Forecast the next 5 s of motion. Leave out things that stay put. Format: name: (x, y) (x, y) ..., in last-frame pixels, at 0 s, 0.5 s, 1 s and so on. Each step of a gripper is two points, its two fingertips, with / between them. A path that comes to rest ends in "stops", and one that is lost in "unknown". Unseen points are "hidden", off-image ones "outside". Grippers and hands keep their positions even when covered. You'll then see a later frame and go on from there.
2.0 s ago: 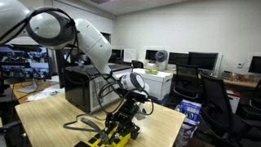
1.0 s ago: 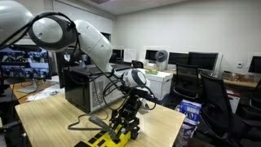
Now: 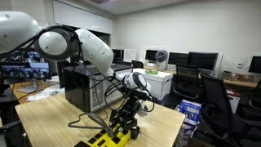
grey power plug: (110, 133) (113, 133) (113, 135) (114, 135) (114, 135) (114, 136) (113, 136) (109, 143) stops
gripper: (114, 135)/(109, 132) (117, 136)/(112, 133) (116, 137)/(111, 135) (117, 137)/(112, 135) (117, 138)/(112, 135) (118, 138)/(113, 135) (117, 139)/(112, 136) (114, 144)/(109, 140) (113, 143)/(108, 140) (122, 139)/(113, 134) (143, 119)/(128, 116)

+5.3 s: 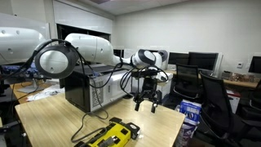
gripper: (151, 113)/(136, 111) (147, 111)/(133, 109) (122, 98)/(109, 92) (104, 85)/(95, 79) (96, 86)/(89, 78) (97, 87)/(88, 78) (92, 93)/(83, 84) (92, 112)/(77, 104) (50, 116)/(38, 101) (60, 102)/(39, 87) (69, 95)/(47, 80)

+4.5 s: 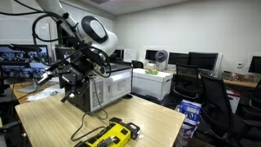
gripper: (61, 101)/(40, 86) (69, 95)/(47, 80) (86, 98)/(64, 88) (101, 105)/(81, 99) (107, 120)/(90, 114) (105, 126)/(94, 117) (108, 129)/(101, 118) (113, 129)/(105, 119) (113, 138)/(105, 126) outside/(105, 133) (110, 145)/(105, 132)

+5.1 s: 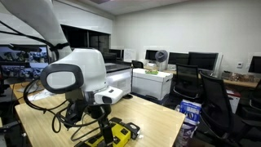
grey power plug: (108, 141) hidden hidden hidden hidden (104, 144) (101, 143) (96, 139) (99, 135) (106, 139) (108, 138)
gripper: outside/(105, 132) outside/(104, 136) outside/(103, 136) outside/(103, 136) outside/(102, 138) (106, 145)/(104, 141) outside/(103, 143) (96, 144)/(93, 140) (102, 138)/(98, 134) (108, 144)/(103, 140) (111, 140)/(104, 136)

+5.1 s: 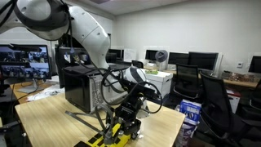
grey power plug: (108, 138) (104, 143) (100, 144) (99, 143) (100, 142) stops
gripper: (111, 140)/(105, 136) outside/(102, 145) outside (102, 145)/(96, 144) (104, 145)/(98, 144) (104, 145)/(98, 144) (105, 145)/(98, 144) (105, 145)/(99, 144) (107, 145)/(101, 144) (105, 145)/(100, 145) outside/(99, 145)

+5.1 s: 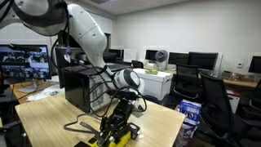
gripper: outside/(99, 145) outside/(99, 145) outside/(100, 144) outside/(101, 145) outside/(102, 145) outside/(102, 145) outside/(102, 145) outside/(100, 145) (99, 145)/(94, 143) (99, 145)/(95, 142) (100, 144)/(95, 141)

